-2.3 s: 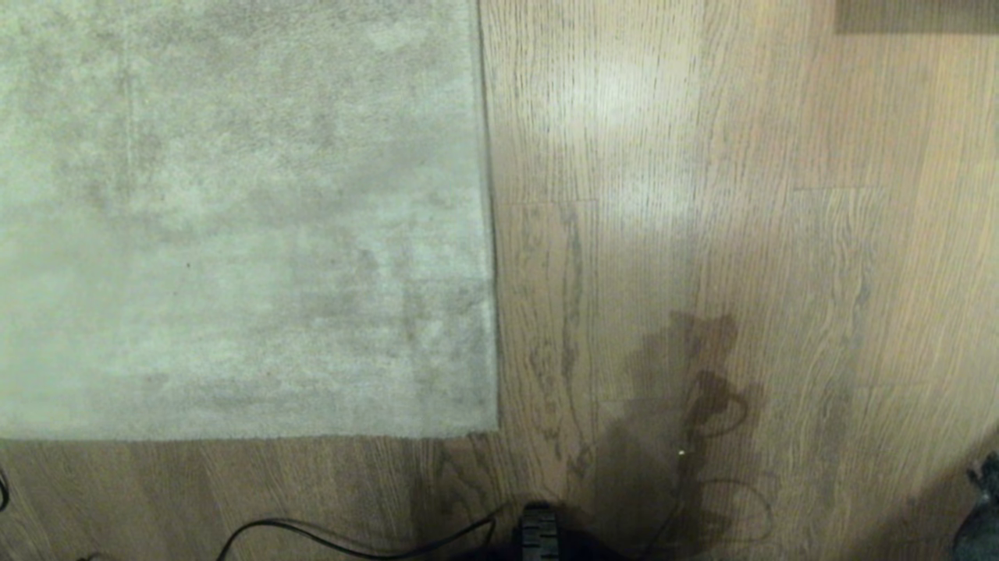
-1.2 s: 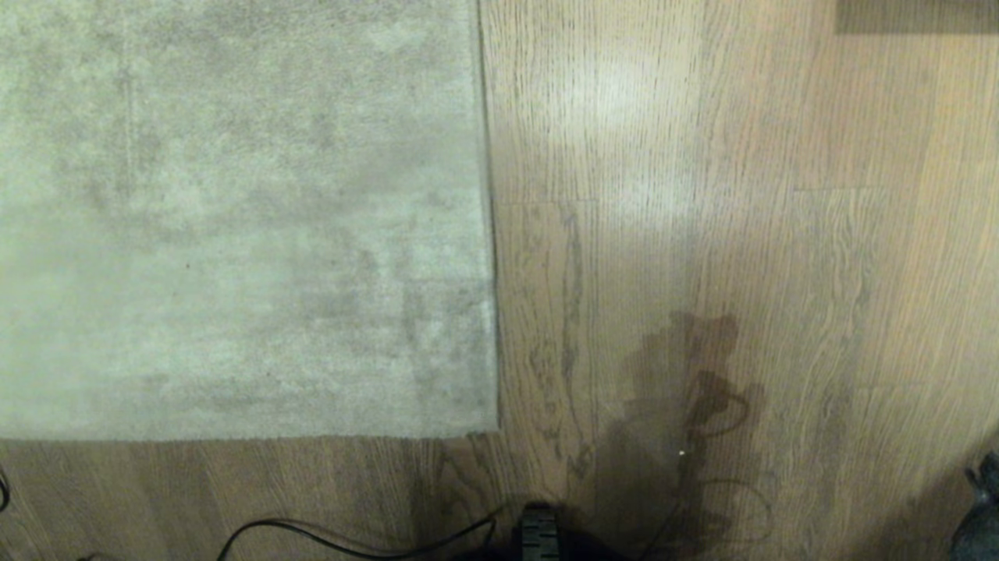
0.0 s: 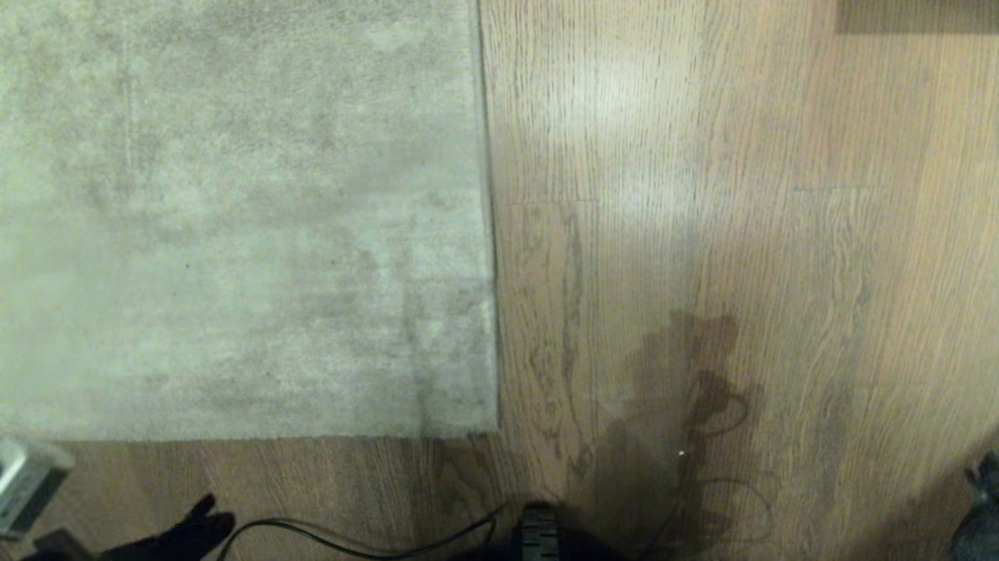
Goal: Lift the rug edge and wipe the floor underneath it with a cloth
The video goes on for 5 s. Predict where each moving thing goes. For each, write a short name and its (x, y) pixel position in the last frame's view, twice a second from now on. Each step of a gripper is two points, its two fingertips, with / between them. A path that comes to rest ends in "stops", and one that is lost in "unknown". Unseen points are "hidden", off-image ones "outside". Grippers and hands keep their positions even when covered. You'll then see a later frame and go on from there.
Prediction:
robot's left gripper: (241, 540)/(242, 541) (445, 421)/(446, 421) (520, 423)/(522, 424) (503, 409)/(505, 409) (508, 387)/(536, 397) (485, 372)/(530, 394) (468, 364)/(519, 389) (451, 362)/(502, 387) (421, 359)/(473, 385) (382, 353)/(441, 379) (344, 344)/(413, 370)

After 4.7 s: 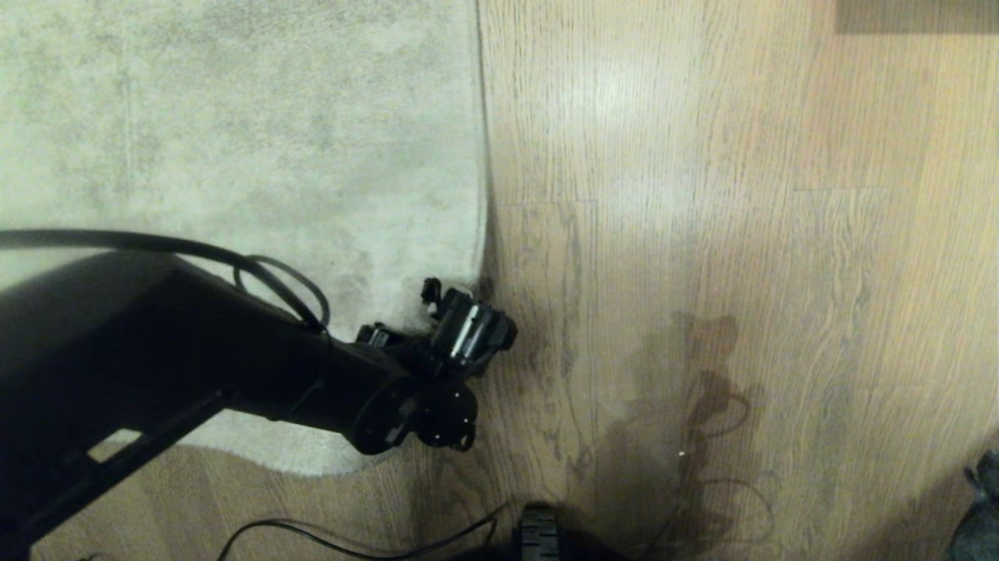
robot's left gripper: (363, 349)/(426, 375) (328, 338)/(401, 366) (323, 307)/(402, 334) (342, 283)/(420, 307) (357, 263)/(432, 287) (360, 279)/(434, 308) (345, 328)/(418, 366) (336, 347)/(410, 389) (331, 379)/(410, 419) (306, 408)/(385, 451) (317, 418)/(362, 442)

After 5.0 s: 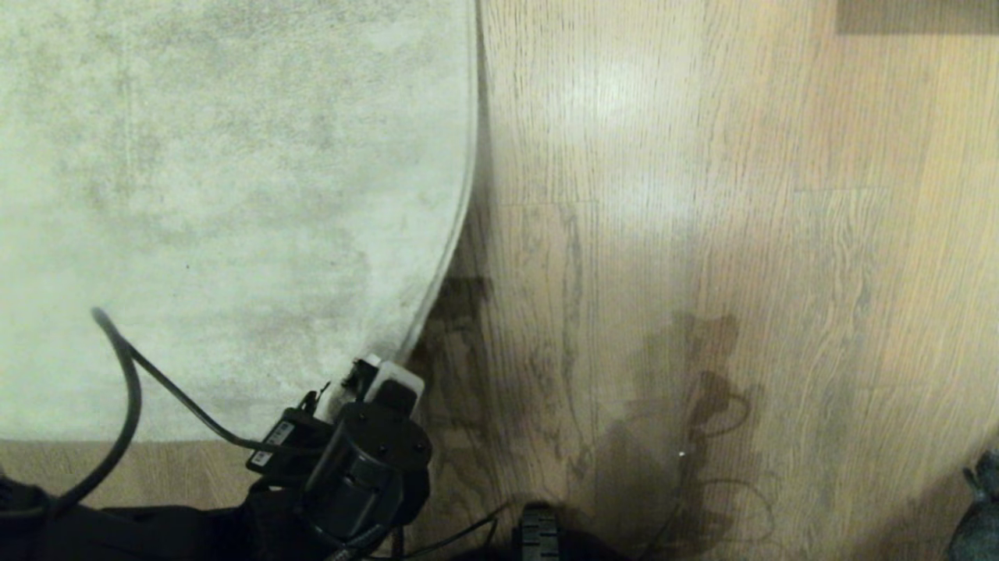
light grey rug: (222, 212) (219, 208) (212, 204) (208, 203) (204, 204) (203, 204) (180, 200) (170, 197) (169, 196) (178, 201) (184, 202)
robot's left gripper: (317, 418)/(362, 442) (317, 412)/(324, 415) (267, 382)/(276, 384) (227, 364)/(238, 366) (188, 373)/(199, 374) (179, 381)/(190, 382) (178, 383)/(190, 384) stops

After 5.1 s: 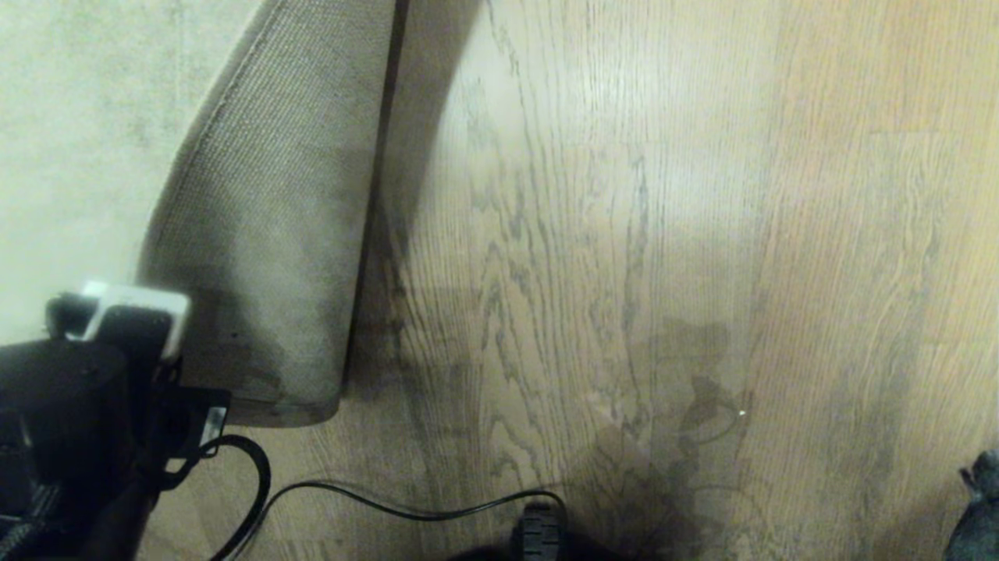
light grey rug: (184, 203) (191, 196) (200, 187) stops
grey cleaning cloth: (982, 516) (982, 516) (982, 516) (978, 512) (958, 439) (844, 317) (668, 325) (502, 333) (470, 346) (437, 359) (421, 351)
robot's left gripper: (173, 388)/(184, 389) (183, 360)/(194, 362) (194, 300)/(205, 302) (189, 266)/(200, 268) (205, 263)/(215, 266) (221, 264)/(231, 266) (207, 262)/(216, 264) (203, 268)/(213, 270) stops
robot's right gripper: outside outside outside outside outside (819, 336)/(823, 330) (586, 341)/(592, 335) (506, 356)/(511, 352) (461, 420)/(467, 417) (425, 401)/(431, 399) (415, 378)/(421, 377)

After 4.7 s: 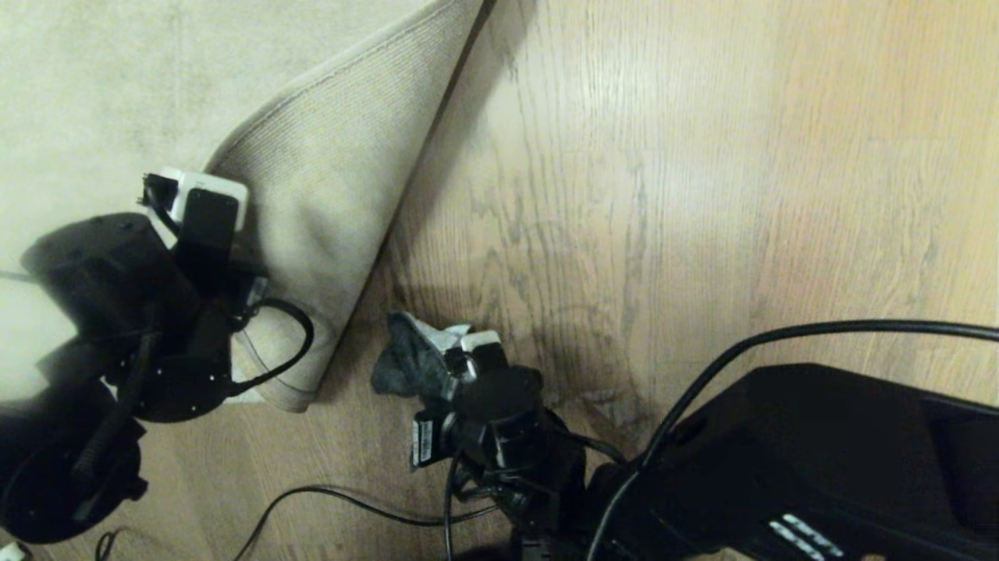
grey cleaning cloth: (426, 363) (418, 344) (421, 338) (444, 314) (476, 274) (507, 238) (499, 271) (469, 322) (482, 327) (527, 303) (576, 262)
robot's left gripper: (207, 271)/(216, 273) (209, 272)/(218, 273) (210, 273)/(219, 274) (210, 277)/(219, 278) (213, 281)/(222, 282) (218, 283)/(227, 285) stops
robot's right gripper: (419, 392)/(425, 390) (413, 374)/(418, 373) (406, 367)/(412, 366) (452, 342)/(456, 341) (515, 287)/(519, 287) (549, 246)/(553, 246) (515, 290)/(519, 290) (450, 358)/(455, 357) (477, 351)/(482, 350) (536, 305)/(541, 305) (594, 264)/(599, 265)

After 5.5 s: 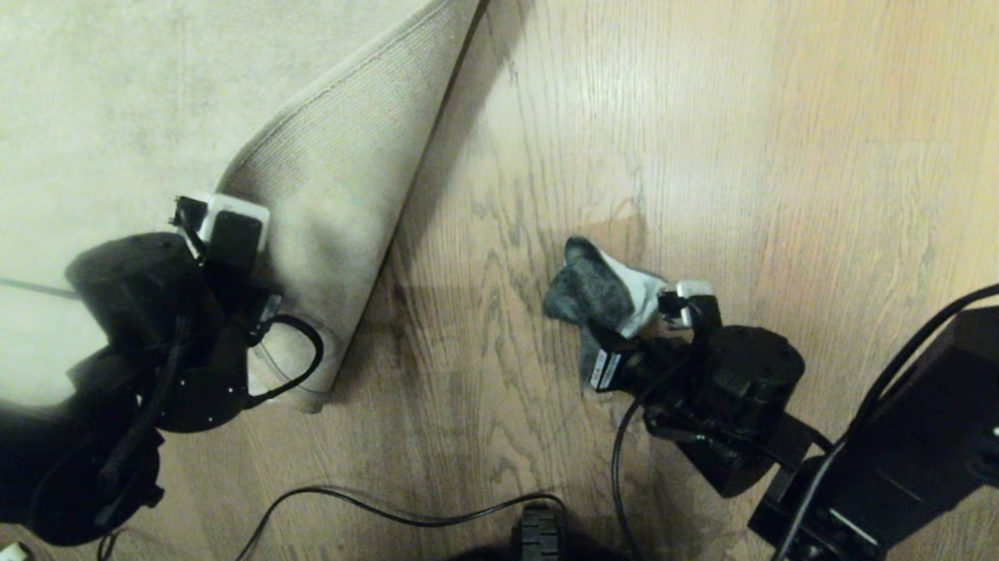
grey cleaning cloth: (602, 301) (592, 291) (581, 282) (578, 271) (674, 251) (767, 232) (851, 223) (930, 216) (948, 242) (955, 283) (958, 323)
robot's left gripper: (223, 288)/(231, 290) (226, 290)/(234, 291) (227, 292)/(236, 293) (230, 293)/(238, 295) (229, 293)/(237, 295) (230, 294)/(239, 296) (235, 296)/(243, 298) (239, 299)/(246, 301) (243, 301)/(251, 303) (246, 304)/(254, 306) (249, 295)/(256, 297)
robot's right gripper: (595, 318)/(600, 317) (500, 357)/(505, 356) (494, 330)/(499, 330) (586, 275)/(590, 276) (673, 268)/(678, 269) (758, 249)/(764, 250) (863, 240)/(870, 240) (946, 237)/(954, 237) (987, 264)/(996, 265) (997, 294)/outside outside

